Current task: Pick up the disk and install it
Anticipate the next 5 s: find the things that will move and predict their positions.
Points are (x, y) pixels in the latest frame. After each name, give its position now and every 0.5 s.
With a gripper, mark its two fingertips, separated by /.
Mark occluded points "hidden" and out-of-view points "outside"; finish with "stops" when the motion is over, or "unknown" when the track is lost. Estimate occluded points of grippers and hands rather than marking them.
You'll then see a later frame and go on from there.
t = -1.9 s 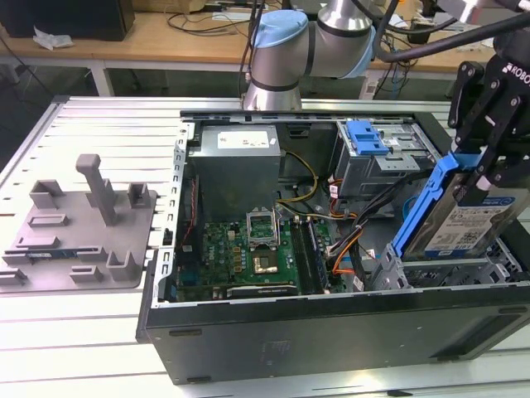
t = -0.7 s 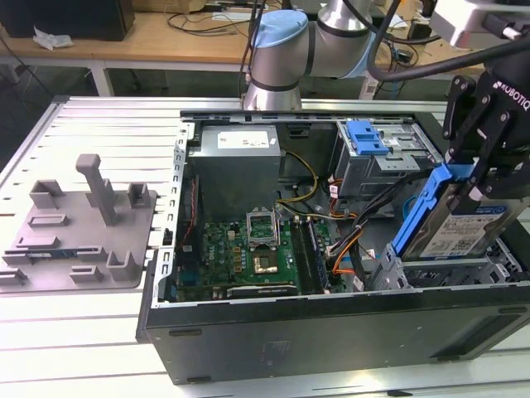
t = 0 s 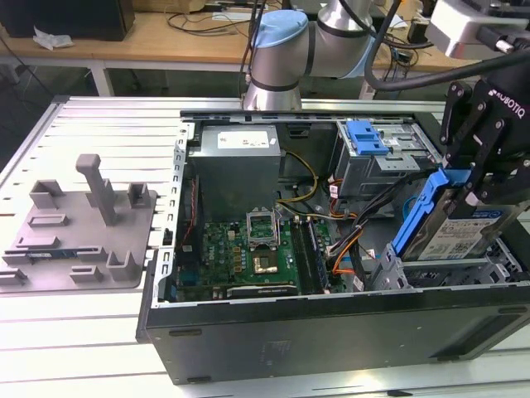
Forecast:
hard disk in blue caddy: (450, 225) (448, 229) (446, 232) (430, 258) (422, 270) stops
gripper: (444, 194)/(456, 213) (441, 198)/(453, 218) (439, 202)/(450, 222) (434, 197)/(454, 231) (434, 197)/(454, 231) (434, 197)/(454, 231) (434, 197)/(454, 231) (431, 192)/(451, 224) (418, 170)/(436, 196) (433, 161)/(452, 185) (446, 160)/(465, 183)

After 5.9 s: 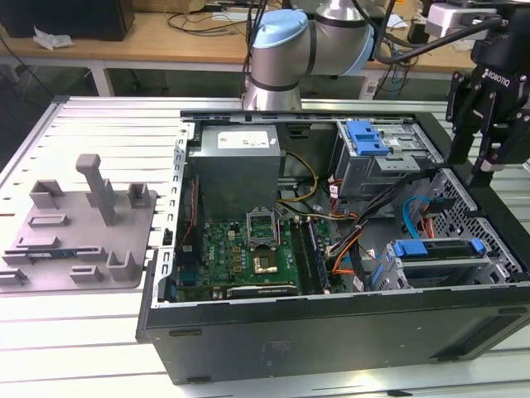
gripper: (456, 163)/(477, 185) (455, 166)/(473, 187) (449, 167)/(468, 185) (443, 170)/(460, 188) (441, 175)/(458, 192) (442, 177)/(457, 189) (440, 180)/(455, 191) (438, 185)/(452, 196) stops

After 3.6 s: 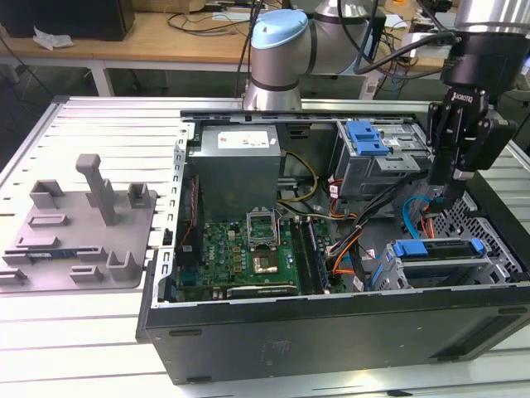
gripper: (438, 185)/(452, 197) (439, 186)/(453, 197) (437, 189)/(452, 199) (437, 189)/(451, 198) (437, 189)/(451, 198) (437, 190)/(451, 199) (438, 193)/(452, 202) (440, 196)/(449, 202) stops

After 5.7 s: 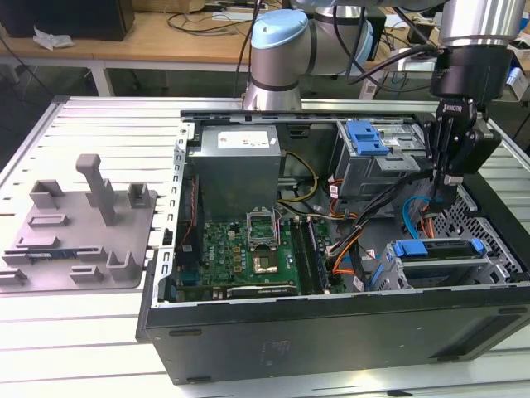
gripper: (442, 200)/(445, 202) (442, 201)/(445, 202) (444, 202)/(447, 204) (448, 210)/(450, 212) (450, 213)/(453, 215) (452, 212)/(454, 215) (454, 210)/(456, 213) (456, 213)/(458, 216) (456, 213)/(459, 217) (457, 214)/(460, 218) (459, 217)/(462, 221)

